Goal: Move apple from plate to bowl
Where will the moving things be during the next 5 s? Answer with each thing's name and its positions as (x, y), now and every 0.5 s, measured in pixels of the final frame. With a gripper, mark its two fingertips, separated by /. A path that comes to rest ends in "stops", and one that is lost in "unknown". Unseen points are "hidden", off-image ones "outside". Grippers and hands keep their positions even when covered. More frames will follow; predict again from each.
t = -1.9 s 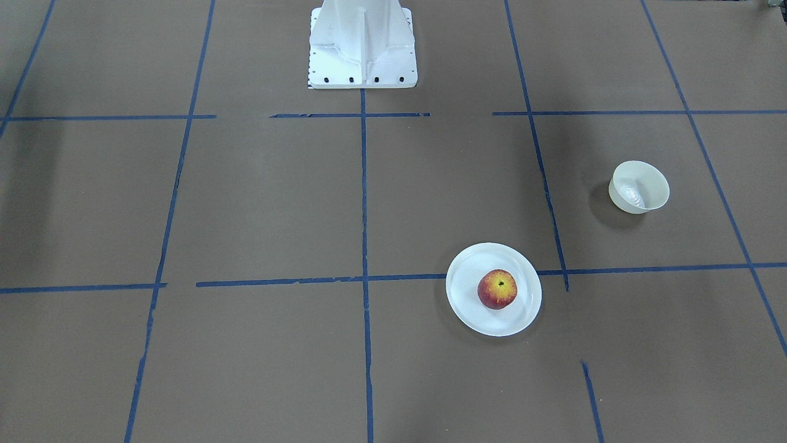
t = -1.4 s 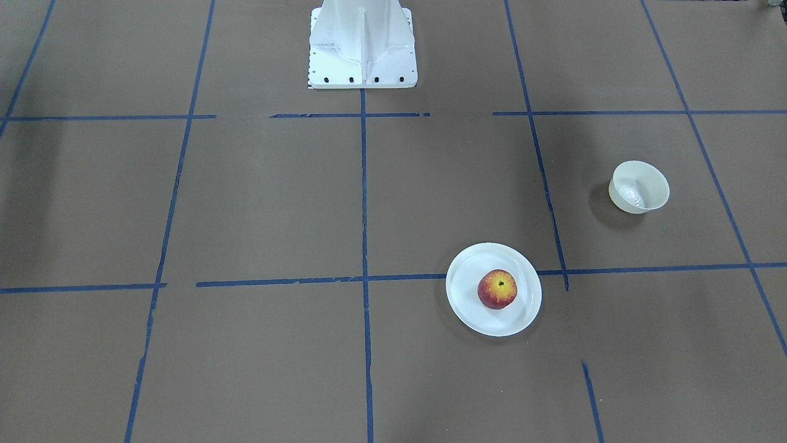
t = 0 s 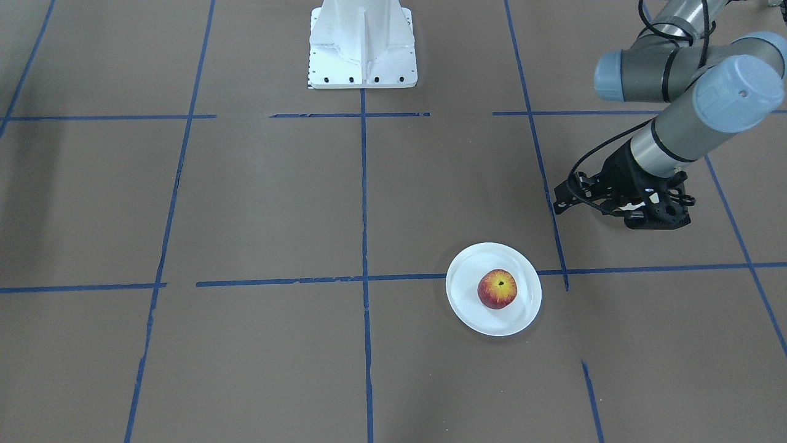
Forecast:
red-yellow apple: (497, 289) (497, 289) (497, 289) (499, 290) (505, 295) (515, 294) (565, 241) (612, 194) (642, 173) (639, 177) (636, 182)
robot's left gripper: (603, 212)/(559, 210) (568, 242)/(523, 247) (537, 274)/(494, 285) (520, 280)/(479, 291) (515, 280)/(475, 290) (522, 291)/(490, 298) (576, 233)/(543, 235) (641, 178)/(609, 179) (654, 173)/(623, 176) (655, 179)/(625, 182) (650, 183)/(620, 185)

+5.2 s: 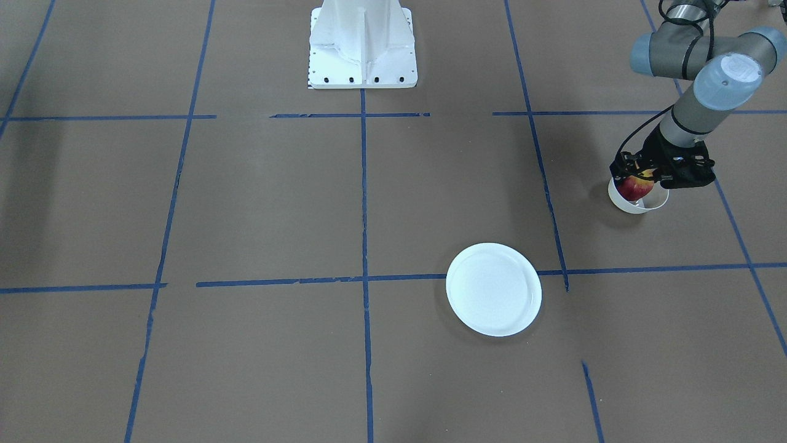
robot's left gripper: (652, 182)/(617, 184) (654, 164)/(614, 166) (698, 127)/(652, 124) outside/(774, 104) outside outside outside outside outside outside outside

